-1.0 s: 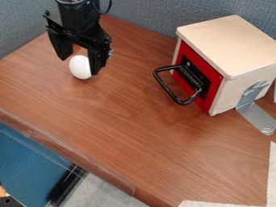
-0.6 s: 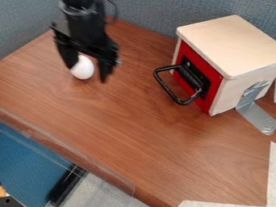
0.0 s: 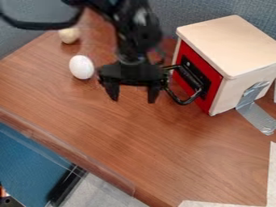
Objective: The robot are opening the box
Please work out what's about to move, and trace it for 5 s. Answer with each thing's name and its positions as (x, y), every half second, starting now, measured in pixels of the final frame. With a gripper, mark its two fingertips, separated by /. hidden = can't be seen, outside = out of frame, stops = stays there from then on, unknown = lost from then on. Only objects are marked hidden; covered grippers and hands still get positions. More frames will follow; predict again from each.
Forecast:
wooden drawer with red front and black handle: (220, 72) (220, 72) (220, 72) (219, 72) (213, 74) (207, 75) (198, 78) (189, 80) (179, 83) (176, 84) (173, 85)
black robot gripper: (115, 100)/(151, 103) (135, 93)/(167, 89) (144, 88)/(174, 83) (142, 95)/(170, 90) (141, 95)/(165, 90) (141, 95)/(160, 90) (133, 94)/(151, 89) (123, 92)/(140, 88) (114, 90)/(130, 86) (109, 92)/(125, 88) (103, 92)/(127, 87)

